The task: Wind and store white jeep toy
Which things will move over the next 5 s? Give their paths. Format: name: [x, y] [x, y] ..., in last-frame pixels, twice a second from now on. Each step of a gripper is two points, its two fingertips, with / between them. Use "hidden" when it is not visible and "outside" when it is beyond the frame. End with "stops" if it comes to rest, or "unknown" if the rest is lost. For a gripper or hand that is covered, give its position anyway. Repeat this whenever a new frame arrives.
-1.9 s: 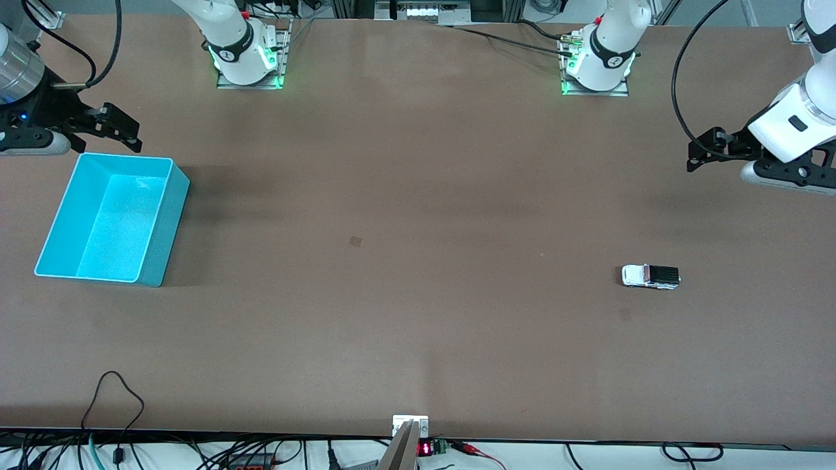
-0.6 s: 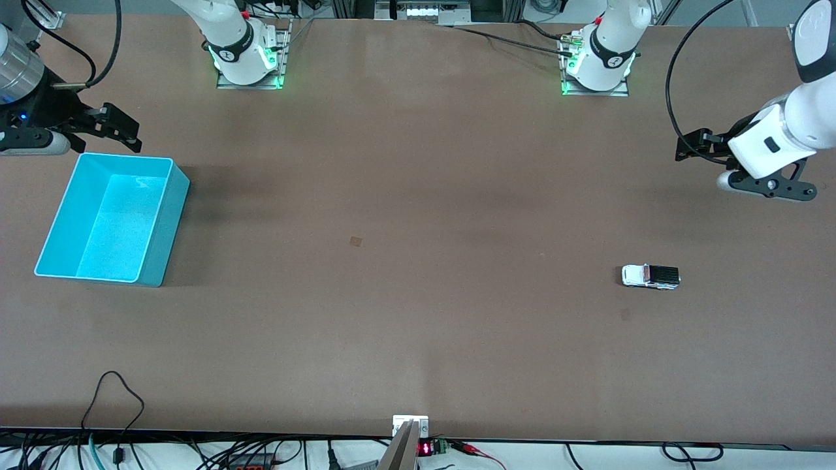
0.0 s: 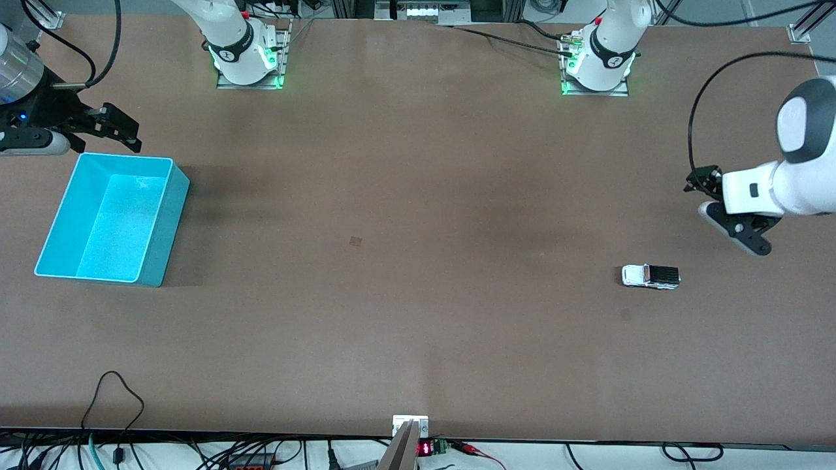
white jeep toy: [650, 277] [650, 277] [650, 277] [650, 277] [650, 276] [659, 274] [683, 271] [711, 267] [713, 265] [683, 263] [631, 259]
robot's left gripper: [688, 188]/[722, 215] [681, 234]/[697, 269] [665, 258]/[672, 293] [657, 258]/[662, 287] [656, 264]/[659, 281] [659, 264]/[661, 281] [704, 259]/[707, 276] [723, 256]/[726, 273] [724, 253]/[729, 274] [727, 241]/[731, 276] [722, 227]/[729, 265]

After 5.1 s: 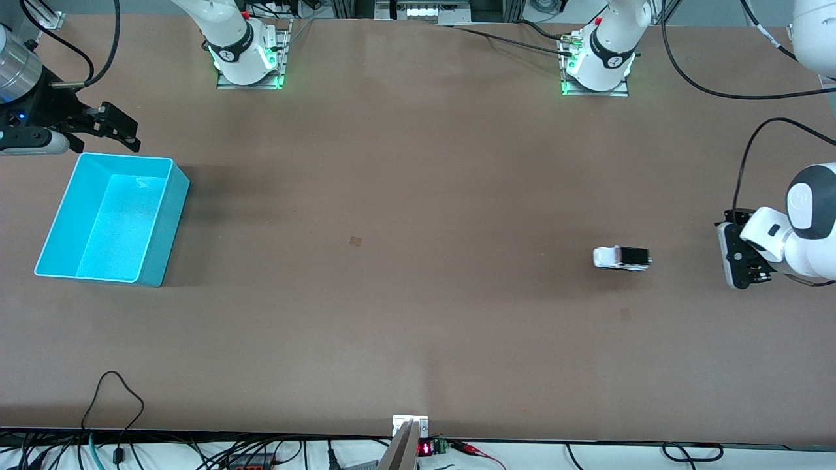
white jeep toy: [622, 259] [564, 253] [508, 249] [451, 245] [425, 243] [405, 242] [386, 241] stops
robot's left gripper: [719, 225]/[727, 263] [683, 198]/[705, 236] [643, 173]/[685, 202] [654, 176]/[707, 185] [691, 176]/[743, 178] [695, 167]/[747, 168] [696, 157]/[748, 157] stops
robot's right gripper: [84, 149]/[136, 148] [84, 149]/[136, 148] [84, 149]/[135, 148] [84, 149]/[136, 149] [104, 160]/[153, 149] [132, 179]/[171, 153] [220, 209]/[244, 173] [302, 230]/[315, 194] [344, 244]/[357, 211] [371, 251]/[384, 221] [376, 255]/[389, 225]

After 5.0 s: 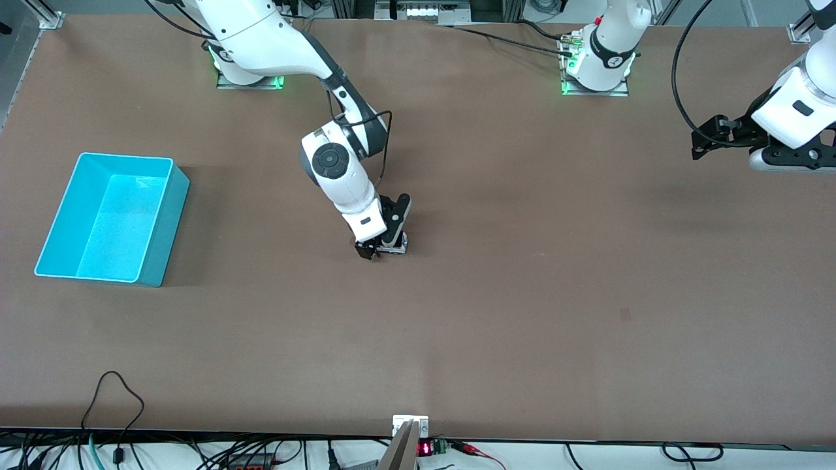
white jeep toy: [381, 240] [384, 243] [346, 254] [283, 244] [205, 227] [144, 211] [120, 204] [117, 203] [126, 205] [139, 207] [142, 208]
robot's right gripper: [376, 255]/[389, 225] [382, 252]/[389, 236] [345, 261]/[357, 245] [271, 246]/[291, 233] [187, 226]/[212, 221] [127, 209]/[151, 207] [105, 202]/[128, 201] [103, 204]/[125, 204] [113, 205]/[134, 206] [126, 207]/[147, 208] [104, 216]/[141, 214]

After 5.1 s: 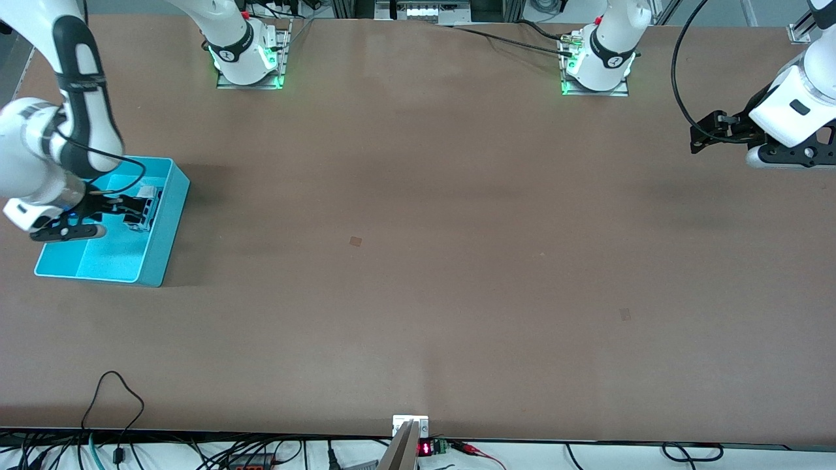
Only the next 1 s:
robot's right gripper: [100, 217]/[137, 214] [75, 224]/[117, 218] [103, 201]/[146, 194]

